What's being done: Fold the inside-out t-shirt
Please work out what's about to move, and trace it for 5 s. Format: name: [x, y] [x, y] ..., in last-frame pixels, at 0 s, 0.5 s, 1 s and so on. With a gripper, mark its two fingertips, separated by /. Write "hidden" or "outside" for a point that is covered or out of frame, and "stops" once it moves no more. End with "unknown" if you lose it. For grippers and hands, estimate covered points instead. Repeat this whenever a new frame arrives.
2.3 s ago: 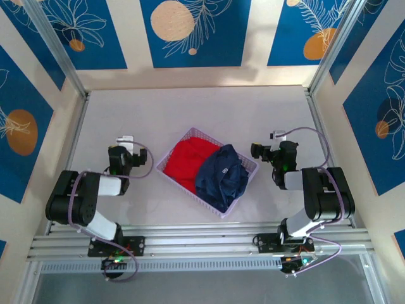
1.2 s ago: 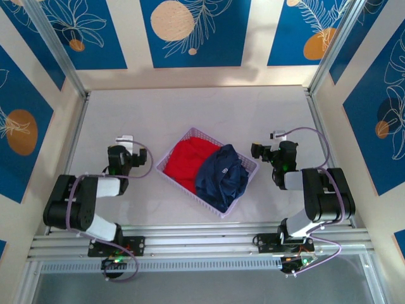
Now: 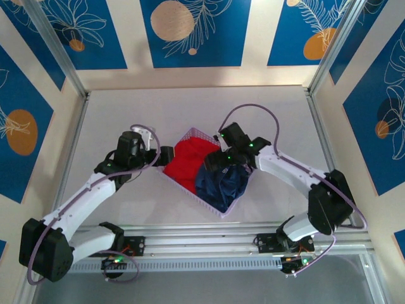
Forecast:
navy blue t-shirt: [221, 178] [221, 178] [223, 159] [261, 108] [266, 102] [261, 108] [254, 114] [240, 121] [227, 127] [219, 137] [210, 150]
lilac plastic basket: [208, 172] [208, 172] [208, 172] [207, 172] [181, 159] [150, 142] [119, 127] [98, 118] [93, 112] stops
red garment: [200, 170] [200, 170] [200, 170] [200, 170] [176, 158] [145, 142] [116, 128] [100, 121] [95, 115] stops
robot's left gripper: [150, 149]/[171, 150] [153, 155]/[174, 157] [150, 151]/[171, 156] [153, 151]/[168, 155] [158, 147]/[163, 148] [104, 149]/[104, 149] [93, 154]/[93, 153] [89, 145]/[89, 144] [93, 139]/[95, 133] [89, 145]/[94, 123] [128, 147]/[145, 136]
robot's right gripper: [210, 163]/[229, 156] [216, 178]/[229, 174] [223, 152]/[225, 151] [270, 86]/[272, 86] [275, 84]/[277, 84] [271, 89]/[273, 89] [262, 92]/[265, 92] [247, 97]/[249, 97] [227, 106]/[229, 106] [212, 100]/[214, 100] [217, 137]/[230, 137]

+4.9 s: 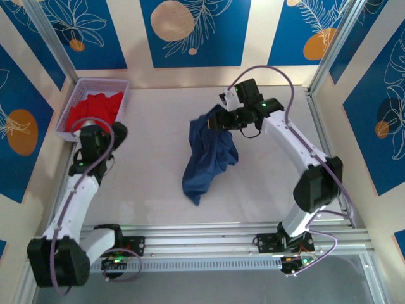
navy blue t-shirt: [209, 151] [213, 144] [216, 136] [224, 130] [218, 140] [198, 157] [198, 156] [197, 110] [209, 106] [208, 114] [201, 125]
robot's left gripper: [106, 145]/[121, 128] [173, 180]/[190, 183] [193, 184]/[193, 184] [171, 103]/[171, 103] [160, 111]/[160, 111] [151, 131]/[151, 131] [148, 130]/[148, 130] [116, 81]/[116, 81] [116, 66]/[116, 66] [158, 53]/[159, 52] [109, 116]/[128, 110]
robot's right gripper: [211, 124]/[220, 124] [227, 152]/[244, 152] [237, 156]/[237, 156] [263, 73]/[264, 73] [243, 89]/[252, 89] [224, 163]/[239, 162] [233, 169]/[233, 169] [274, 67]/[275, 67] [287, 68]/[288, 68] [276, 48]/[277, 48] [161, 152]/[169, 148]

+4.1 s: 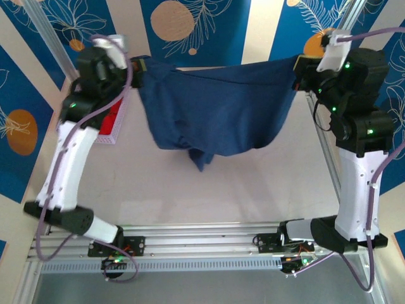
navy blue t-shirt: [213, 106] [206, 117] [200, 127] [194, 137] [194, 137] [194, 136] [196, 131] [195, 123] [197, 66] [208, 117] [213, 136]
robot's left gripper: [139, 62]/[139, 62] [142, 56]/[148, 55] [115, 133]/[135, 126] [141, 176]/[159, 172] [146, 176]/[156, 174] [155, 170]/[155, 170] [117, 93]/[117, 93] [115, 41]/[115, 41] [120, 19]/[120, 19] [175, 158]/[177, 158] [194, 167]/[203, 174]
robot's right gripper: [301, 58]/[302, 58] [237, 72]/[238, 72] [173, 164]/[183, 160] [233, 149]/[245, 151] [235, 157]/[244, 159] [241, 150]/[241, 150] [277, 81]/[277, 82] [279, 50]/[279, 50] [266, 21]/[266, 21] [262, 135]/[266, 137] [255, 148]/[263, 151]

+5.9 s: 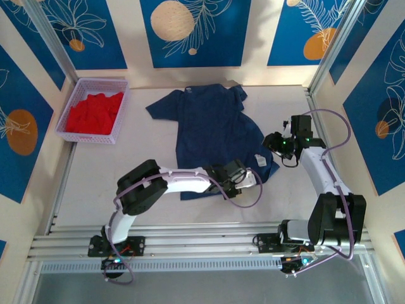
navy blue t-shirt: [215, 139] [215, 139] [211, 137] [210, 136] [210, 135] [210, 134] [209, 132] [209, 131] [207, 129] [203, 129] [197, 129]
robot's left gripper: [237, 185]/[237, 187] [236, 180]/[236, 180] [221, 151]/[221, 151] [219, 138]/[219, 138] [216, 134]/[216, 134] [221, 133]/[221, 133] [224, 125]/[224, 125] [221, 121]/[221, 121] [222, 127]/[222, 127] [231, 125]/[231, 125] [241, 117]/[241, 117]
robot's right gripper: [266, 143]/[273, 147] [262, 145]/[269, 149] [235, 165]/[242, 165] [214, 172]/[219, 170] [216, 161]/[220, 159] [212, 158]/[216, 156] [207, 154]/[213, 150] [208, 157]/[215, 152] [208, 149]/[217, 144] [201, 146]/[211, 140] [199, 141]/[211, 136]

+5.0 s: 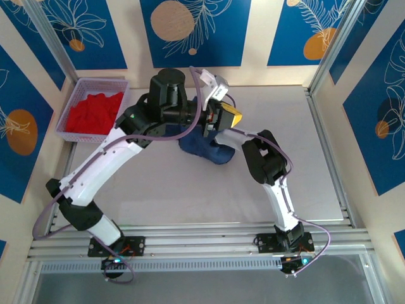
navy blue t-shirt: [197, 129] [197, 131] [197, 132] [197, 132] [198, 134] [197, 133] [194, 128] [193, 123] [197, 121] [193, 122] [192, 124]
robot's left gripper: [241, 117]/[241, 117] [215, 125]/[217, 127] [201, 138]/[212, 145] [208, 138]/[210, 139] [204, 127]/[204, 127] [212, 113]/[212, 113] [219, 111]/[219, 111] [221, 110]/[221, 110] [216, 113]/[216, 113] [219, 102]/[219, 102] [212, 103]/[212, 103]
robot's right gripper: [199, 141]/[211, 136] [200, 146]/[213, 141] [201, 147]/[213, 144] [201, 147]/[213, 144] [202, 151]/[214, 148] [198, 154]/[212, 147] [196, 145]/[209, 136] [200, 138]/[215, 130] [199, 131]/[217, 126] [196, 130]/[214, 123] [203, 134]/[211, 130]

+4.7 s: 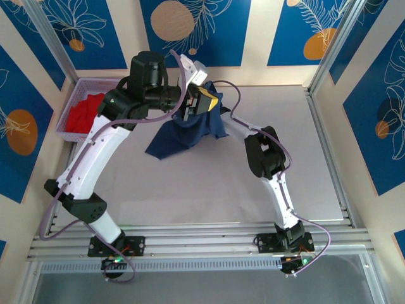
navy blue t-shirt: [189, 123] [193, 124] [197, 125] [203, 116] [203, 129] [203, 128] [203, 126] [209, 130] [215, 136] [213, 136] [206, 138]
robot's left gripper: [217, 101]/[217, 101] [193, 99]/[193, 99] [174, 104]/[174, 104] [160, 115]/[160, 115] [161, 140]/[170, 139] [178, 117]/[189, 119] [185, 113]/[185, 113] [153, 139]/[161, 135] [186, 117]/[197, 121] [200, 116]/[200, 117] [176, 96]/[176, 96]
robot's right gripper: [198, 131]/[215, 123] [207, 133]/[208, 133] [205, 120]/[205, 120] [205, 103]/[205, 103] [201, 98]/[202, 98] [202, 106]/[202, 106] [209, 97]/[210, 97] [215, 87]/[215, 87] [211, 95]/[211, 95] [210, 98]/[210, 98] [221, 92]/[221, 91]

